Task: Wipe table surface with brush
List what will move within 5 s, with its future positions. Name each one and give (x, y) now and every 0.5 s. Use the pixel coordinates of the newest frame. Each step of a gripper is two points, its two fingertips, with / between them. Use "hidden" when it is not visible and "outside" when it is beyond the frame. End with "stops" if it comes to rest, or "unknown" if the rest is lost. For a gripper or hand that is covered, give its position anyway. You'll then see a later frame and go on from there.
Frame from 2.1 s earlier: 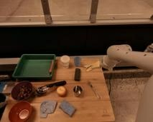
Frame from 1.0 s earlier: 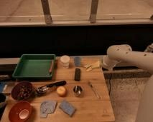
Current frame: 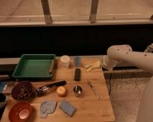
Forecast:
robot's right gripper: (92, 68)/(107, 70) (83, 69)/(97, 68) (70, 70)/(84, 65) (71, 70)/(84, 65) (67, 73)/(79, 65) (59, 75)/(69, 66) (58, 76)/(67, 66) (54, 79)/(61, 69) (55, 81)/(62, 70) (55, 82)/(62, 71) (52, 83)/(59, 72)

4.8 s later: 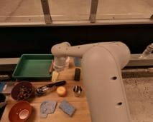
black-handled brush: (50, 88) (50, 88) (50, 88) (50, 88) (50, 88) (50, 88) (50, 88) (51, 87) (53, 86) (55, 84) (61, 85)
yellow-red apple: (62, 91) (62, 91) (62, 91) (62, 91) (62, 91) (62, 91) (62, 91) (62, 92) (62, 93) (62, 95) (62, 95)
robot's right gripper: (53, 82)/(60, 71) (52, 84)/(58, 73) (52, 87)/(58, 76) (51, 87)/(57, 76) (49, 89)/(55, 78) (48, 91)/(54, 80) (47, 93)/(52, 82) (48, 93)/(52, 83) (50, 89)/(52, 86) (52, 86)/(53, 85) (58, 86)/(58, 85)

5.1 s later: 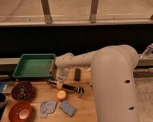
black-handled brush: (62, 85) (66, 86) (70, 86) (71, 84) (71, 82) (71, 79) (70, 78) (73, 80) (77, 82) (76, 81) (71, 77)
small metal cup: (80, 92) (84, 94) (87, 96) (88, 97) (88, 97) (88, 97) (88, 97) (89, 97) (90, 98) hidden hidden
robot's right gripper: (58, 87)/(59, 86) (63, 88)/(63, 88) (68, 88)/(68, 87) (72, 84)/(73, 83) (72, 84)/(73, 83) (69, 83)/(70, 82) (67, 78)/(68, 77) (67, 81)/(67, 81) (73, 84)/(73, 83) (76, 83)/(77, 82) (69, 77)/(70, 77)

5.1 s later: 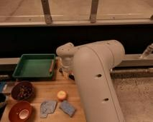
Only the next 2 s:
black-handled brush: (70, 76) (67, 84) (73, 85) (73, 83) (69, 80)
robot's right gripper: (68, 77)/(68, 77) (64, 85)/(65, 85) (69, 88)/(69, 88) (73, 82)/(74, 81) (68, 78)/(69, 77)

